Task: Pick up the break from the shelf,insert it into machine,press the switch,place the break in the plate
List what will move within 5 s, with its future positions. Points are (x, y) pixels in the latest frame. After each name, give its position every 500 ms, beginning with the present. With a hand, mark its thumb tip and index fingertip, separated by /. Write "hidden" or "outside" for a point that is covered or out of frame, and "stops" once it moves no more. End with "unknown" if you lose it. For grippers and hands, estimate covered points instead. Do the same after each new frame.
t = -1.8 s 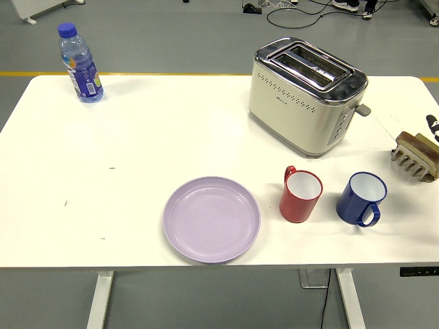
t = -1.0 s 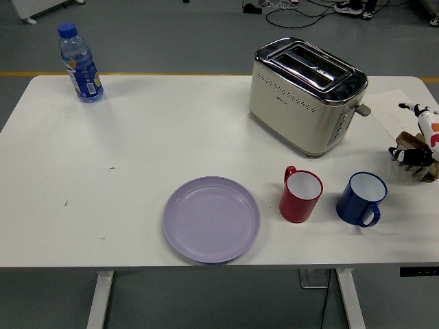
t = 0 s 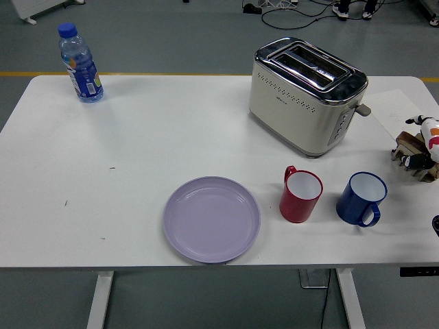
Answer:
slice of bread: (418, 154) (418, 154) (418, 152) (418, 147) (424, 118) (423, 55) (394, 24) (334, 27) (317, 34) (310, 38) (310, 43)
robot hand: (403, 158)/(407, 122) (407, 154)/(410, 129) (414, 147)/(415, 131) (420, 136)/(420, 122) (432, 104)/(434, 90) (433, 35)/(437, 21) (402, 4)/(407, 1) (340, 1)/(343, 0) (321, 8)/(323, 0) (311, 13)/(314, 2) (311, 19)/(313, 7)

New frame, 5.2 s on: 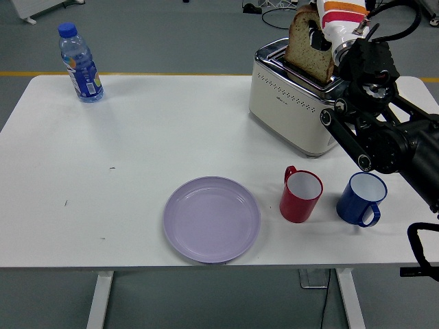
slice of bread: (311, 46) (309, 53) (304, 60) (304, 69) stops
robot hand: (311, 23)/(312, 9) (308, 32)/(307, 14) (303, 44)/(300, 9) (298, 49)/(303, 2) (333, 5)/(336, 0) (377, 45)/(366, 33) (391, 79)/(380, 72) (384, 102)/(373, 96) (382, 110)/(372, 104) (378, 113)/(368, 108) (376, 117)/(365, 113)

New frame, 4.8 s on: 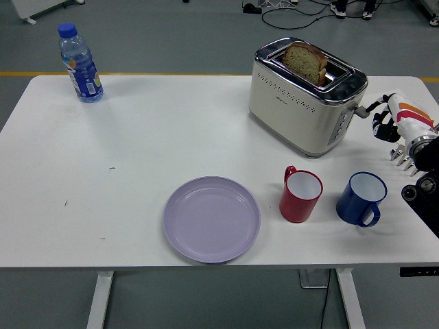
slice of bread: (304, 70) (303, 75) (302, 81) (301, 86) (304, 70) stops
grey toaster lever: (362, 112) (359, 117) (357, 122) (355, 128) (361, 113) (363, 110) (363, 110) hidden hidden hidden hidden
robot hand: (377, 115)/(366, 110) (373, 121)/(363, 116) (369, 126)/(359, 121) (367, 134)/(357, 127) (383, 128)/(374, 122) (401, 104)/(393, 97) (352, 54)/(358, 25) (295, 47)/(305, 12) (286, 51)/(296, 16) (301, 55)/(312, 22) (308, 57)/(318, 30)

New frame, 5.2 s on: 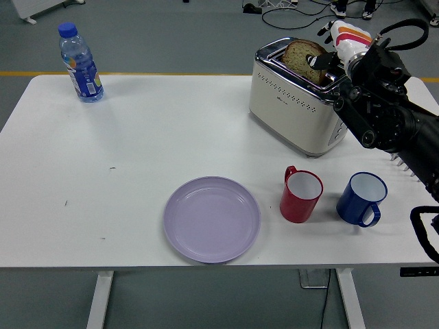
slice of bread: (303, 67) (303, 67) (303, 68) (300, 65) (282, 45) (259, 21) (228, 37) (195, 117) (195, 191) (200, 209) (195, 209)
purple plate: (212, 219) (212, 219) (212, 219) (212, 219) (212, 219) (212, 219) (212, 219) (212, 219) (212, 220) (209, 222) (205, 225)
robot hand: (308, 57)/(319, 34) (307, 58)/(315, 43) (306, 59)/(313, 44) (303, 52)/(306, 39) (279, 27)/(280, 17) (263, 2)/(264, 0) (242, 17)/(242, 11) (208, 86)/(209, 71) (200, 164)/(200, 151) (203, 183)/(203, 171) (198, 184)/(197, 171)

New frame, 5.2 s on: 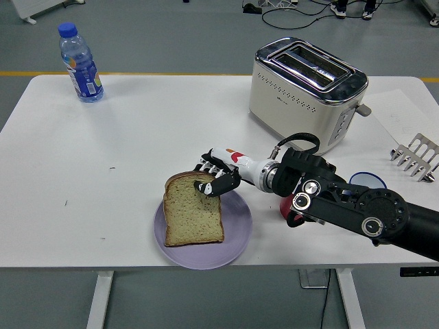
robot hand: (196, 184)/(194, 171) (197, 180)/(191, 165) (197, 175)/(187, 154) (192, 142)/(182, 111) (186, 92)/(177, 50) (250, 25)/(248, 1) (332, 4)/(323, 3) (386, 3)/(364, 8) outside outside outside

